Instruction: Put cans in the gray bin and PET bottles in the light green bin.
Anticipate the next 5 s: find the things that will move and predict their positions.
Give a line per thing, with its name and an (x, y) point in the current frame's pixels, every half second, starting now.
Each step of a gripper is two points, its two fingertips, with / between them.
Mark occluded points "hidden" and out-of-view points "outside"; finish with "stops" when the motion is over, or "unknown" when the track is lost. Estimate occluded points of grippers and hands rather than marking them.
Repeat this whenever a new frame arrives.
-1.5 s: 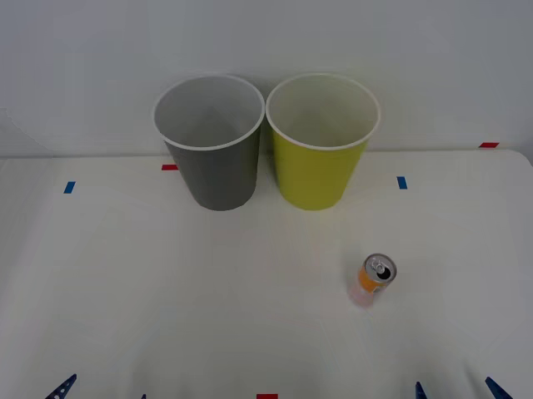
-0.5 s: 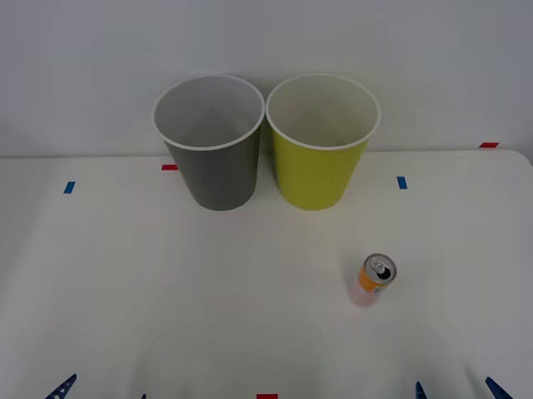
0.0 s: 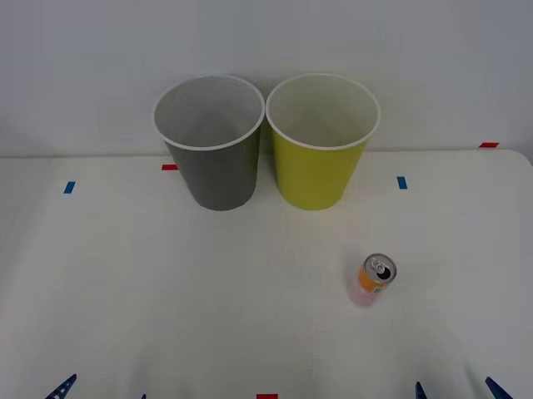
robot's right gripper: (421, 385)/(486, 380) (421, 385)/(486, 380) (421, 385)/(486, 380) (421, 385)/(486, 380) (421, 385)/(486, 380) (421, 385)/(486, 380) (421, 385)/(486, 380) (421, 387)/(485, 383) (416, 370)/(482, 360) (389, 331)/(449, 317) (361, 299)/(415, 286)

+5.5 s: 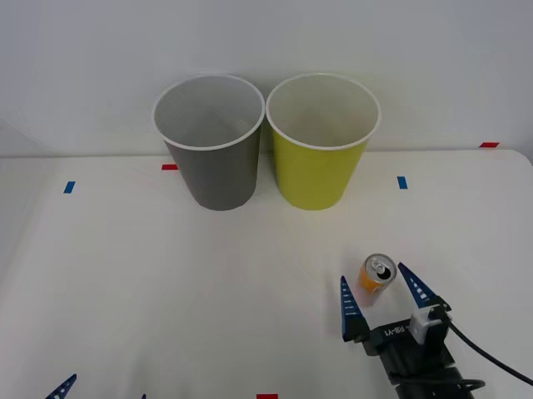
orange and pink drink can: (372, 280) (374, 280) (375, 278) (367, 268) (355, 234) (322, 180) (274, 119) (233, 67) (218, 46) (206, 43) (197, 56)
robot's right gripper: (345, 279)/(398, 266) (346, 266)/(399, 254) (361, 260)/(380, 257) (355, 252)/(367, 250) (342, 232)/(354, 229) (315, 166)/(327, 161) (262, 94)/(274, 90) (208, 41)/(217, 38) (191, 11)/(199, 9) (189, 23)/(197, 21) (180, 36)/(188, 34)

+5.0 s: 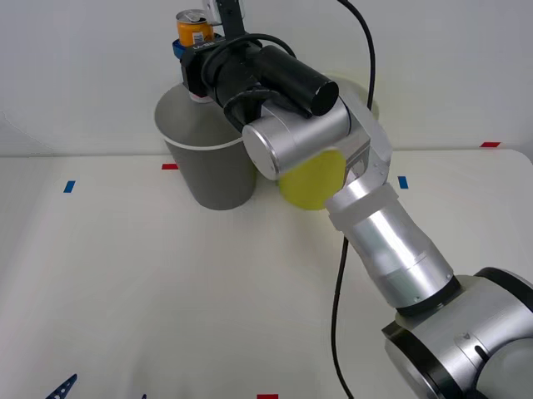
robot's right gripper: (180, 36)/(188, 34) (180, 33)/(187, 31) (159, 33)/(204, 22) outside outside (274, 16)/outside (394, 119)/(469, 99) (429, 194)/(505, 184) (422, 212)/(498, 209) (433, 262)/(507, 259) (453, 329)/(528, 330)

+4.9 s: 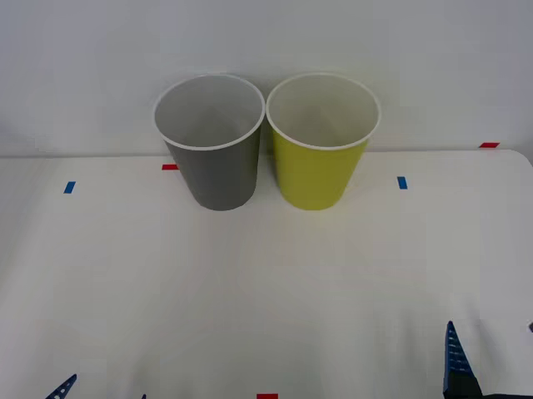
robot's right gripper: (454, 324)/(529, 325) (448, 363)/(522, 366) (446, 382)/(519, 386) stops

